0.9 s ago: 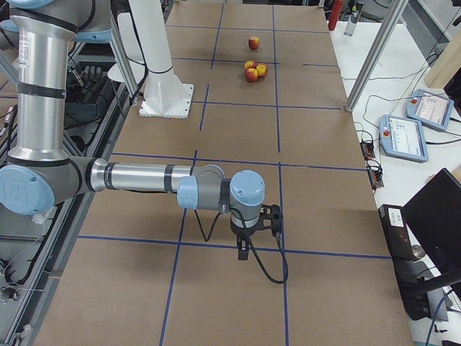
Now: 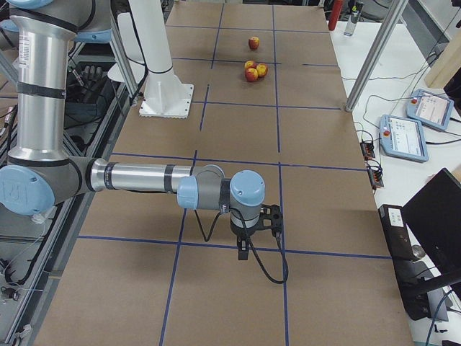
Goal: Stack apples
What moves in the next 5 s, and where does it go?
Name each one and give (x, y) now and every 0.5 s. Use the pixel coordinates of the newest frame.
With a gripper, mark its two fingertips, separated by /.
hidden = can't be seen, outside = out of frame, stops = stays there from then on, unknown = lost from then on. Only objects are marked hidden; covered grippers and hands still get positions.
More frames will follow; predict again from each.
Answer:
right gripper: outside outside outside (259, 32)/(258, 27) (259, 41)/(258, 36) (256, 45)/(256, 39) (253, 46)/(253, 41) (251, 45)/(252, 40) (250, 44)/(250, 40) (257, 44)/(255, 40) (265, 46)/(260, 43)

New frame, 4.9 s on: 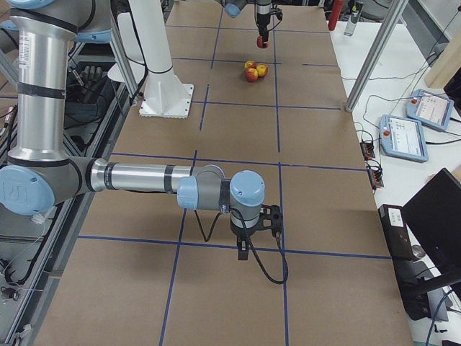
red-yellow apple: (262, 42) (260, 48) (258, 54) (256, 58) (255, 60) stops
right gripper: (265, 45)/(261, 41) (263, 50)/(258, 47) (261, 56)/(255, 53) (260, 60)/(253, 56) (260, 61)/(252, 57) (260, 62)/(252, 56) (264, 53)/(257, 48) (269, 45)/(263, 39) (272, 40)/(267, 33) outside outside

